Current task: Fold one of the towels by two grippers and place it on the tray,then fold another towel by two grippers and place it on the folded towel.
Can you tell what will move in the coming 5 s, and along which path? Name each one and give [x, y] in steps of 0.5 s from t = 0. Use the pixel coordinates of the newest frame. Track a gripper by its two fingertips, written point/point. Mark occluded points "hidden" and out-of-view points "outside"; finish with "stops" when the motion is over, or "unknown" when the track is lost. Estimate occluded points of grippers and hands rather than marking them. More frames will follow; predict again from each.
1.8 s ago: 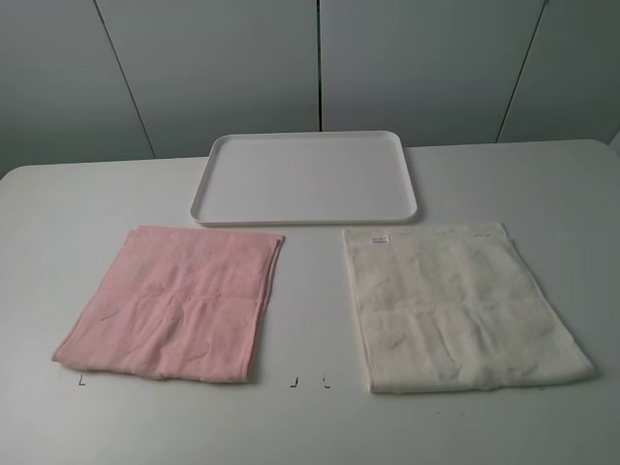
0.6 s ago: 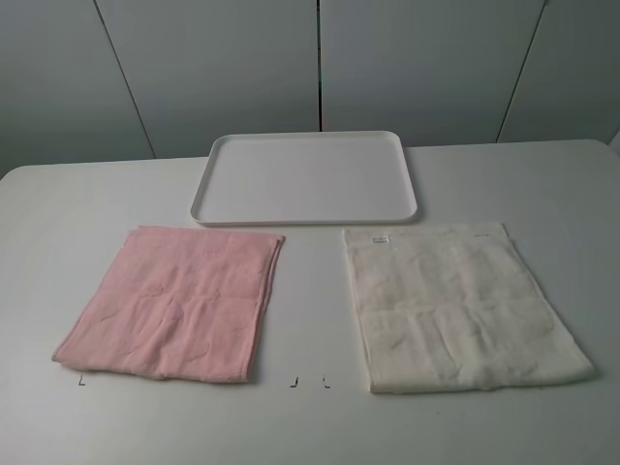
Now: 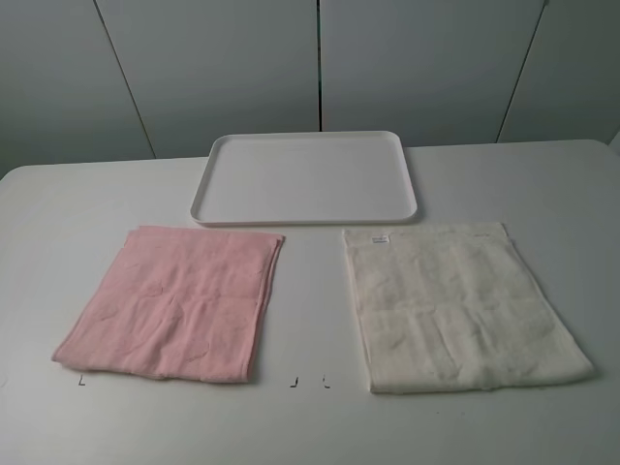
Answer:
left gripper: outside outside outside [15, 301]/[0, 247] [35, 327]/[34, 269] [60, 358]/[76, 295] [54, 362]/[75, 304] [55, 383]/[78, 325] [62, 385]/[83, 327] [68, 382]/[88, 327] [72, 381]/[91, 326]
right gripper: outside outside outside [526, 167]/[576, 140] [474, 208]/[521, 162] [397, 275]/[436, 202] [333, 342]/[359, 263] [280, 376]/[298, 305] [264, 408]/[275, 334] [248, 405]/[260, 333] [229, 419]/[242, 346]

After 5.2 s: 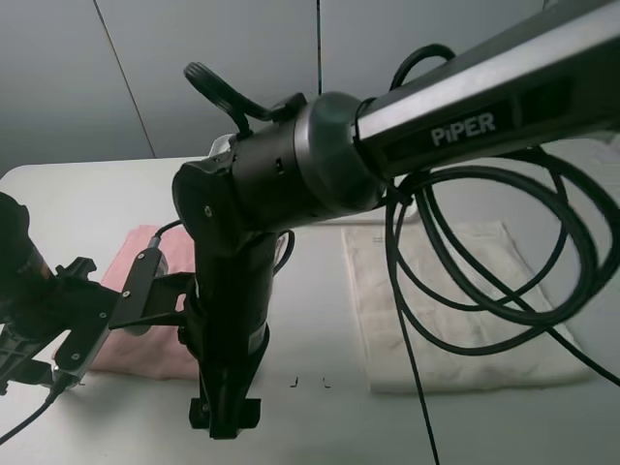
pink towel: [176, 304] [176, 304] [176, 304] [176, 304] [177, 303] [178, 303] [182, 300] [192, 284] [203, 269] [204, 254] [206, 247]
left gripper: [72, 381]/[91, 326] [72, 381]/[91, 326] [72, 381]/[91, 326] [72, 381]/[91, 326] [73, 378]/[88, 336] [77, 367]/[85, 343] [85, 346]/[87, 339] [97, 325]/[98, 318] [118, 293]/[118, 286] [127, 264]/[124, 256] [121, 251]/[128, 244]
right gripper: [223, 427]/[236, 354] [231, 416]/[241, 351] [228, 411]/[239, 349] [227, 407]/[239, 349] [228, 392]/[236, 358] [229, 380]/[232, 367] [228, 365]/[230, 357] [224, 328]/[227, 320] [221, 286]/[226, 279] [225, 247]/[229, 240] [235, 239]/[250, 228]

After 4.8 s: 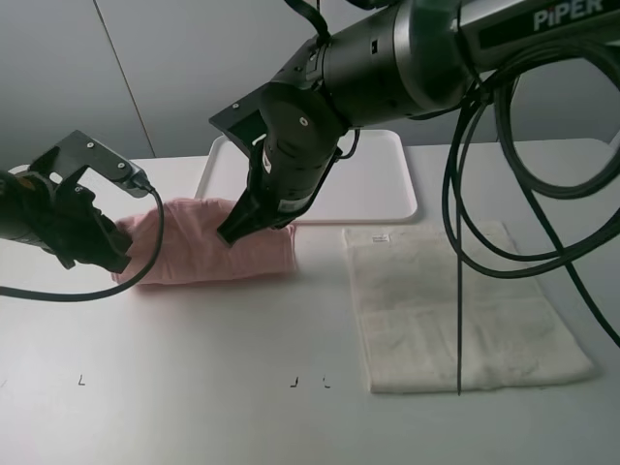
pink towel: [204, 243] [207, 250] [209, 258] [211, 264] [211, 264] [211, 264] [211, 264] [211, 264] [211, 264] [211, 264] [203, 261]
left gripper: [131, 246]/[128, 238] [111, 257]/[127, 250] [91, 268]/[126, 263] [76, 280]/[126, 276] [81, 286]/[129, 282] stops
right gripper: [227, 234]/[232, 227] [243, 243]/[269, 229] [260, 252]/[307, 232] [272, 261]/[335, 235] [270, 266]/[331, 241] [267, 267]/[328, 241] [252, 257]/[315, 238] [252, 257]/[305, 243] [263, 264]/[297, 255] [270, 267]/[287, 259] [254, 251]/[263, 244]

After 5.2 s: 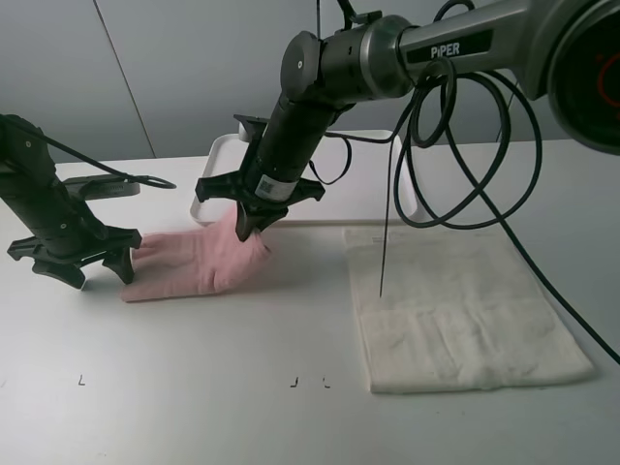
pink towel: [198, 260] [181, 257] [171, 260] [169, 263] [167, 265] [164, 264] [163, 263] [161, 259] stops
left gripper: [82, 288]/[130, 283] [82, 288]/[130, 283] [82, 288]/[130, 283] [82, 288]/[130, 283] [82, 283]/[129, 278] [80, 255]/[128, 252] [82, 212]/[130, 208] [86, 206]/[133, 203] stops
right gripper: [241, 240]/[249, 233] [199, 229]/[208, 223] [172, 238]/[182, 233] [164, 250]/[175, 247] [164, 259]/[174, 257] [163, 258]/[175, 257] [161, 252]/[176, 255] [156, 228]/[181, 242] [170, 229]/[205, 247] [182, 242]/[211, 254] [183, 249]/[200, 255]

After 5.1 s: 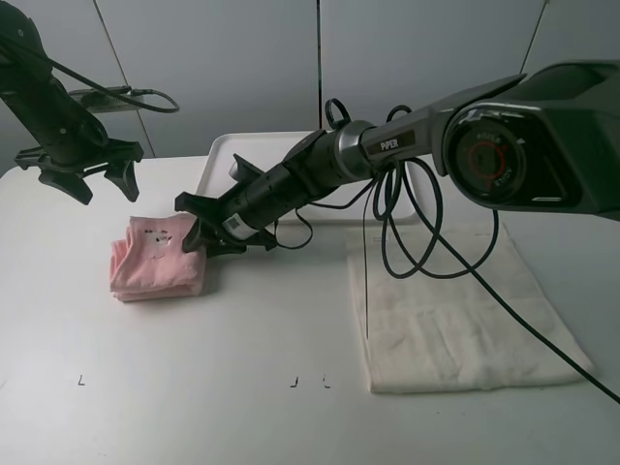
pink towel: [159, 258] [156, 257] [239, 182] [297, 167] [309, 167] stops
left gripper: [88, 204]/[134, 201] [88, 204]/[134, 201] [88, 204]/[134, 201] [87, 207]/[134, 204] [88, 208]/[133, 206] [94, 209]/[138, 212] [136, 210]/[172, 222] [225, 231]/[249, 244] [273, 282]/[291, 270] [322, 333]/[332, 295] [358, 385]/[361, 329]
right gripper: [183, 250]/[199, 255] [181, 246]/[196, 246] [263, 174]/[276, 176] [308, 154]/[330, 166] [314, 140]/[355, 159] [338, 135]/[391, 138] [399, 160]/[460, 153] [507, 197]/[570, 206] [535, 242]/[588, 279] [563, 286]/[606, 352] [576, 307]/[616, 382]

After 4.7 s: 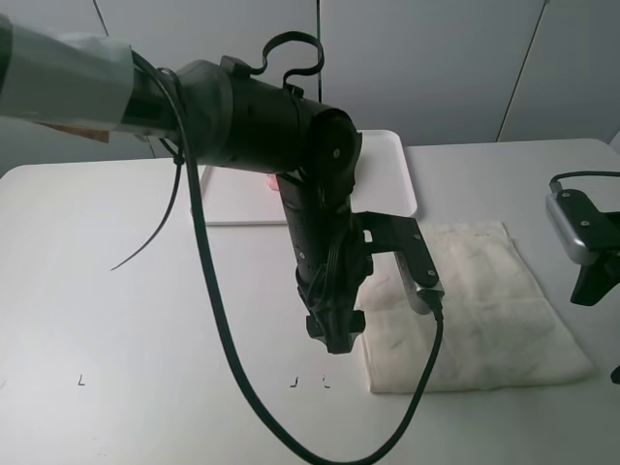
left gripper: [339, 352]/[347, 304] [368, 404]/[369, 343] [378, 415]/[377, 353] [382, 416]/[380, 355] [386, 417]/[383, 357] [386, 417]/[383, 357] [386, 417]/[383, 357] [386, 416]/[383, 357] [386, 415]/[383, 356] [386, 414]/[384, 356] [390, 408]/[387, 358]
right gripper: [573, 302]/[612, 379] [577, 309]/[618, 384] [577, 312]/[618, 386] [576, 313]/[618, 387] [573, 317]/[617, 389] [563, 332]/[607, 394] [552, 346]/[596, 399] [555, 350]/[596, 389] [558, 351]/[584, 379] [561, 352]/[570, 368] [562, 353]/[567, 366]

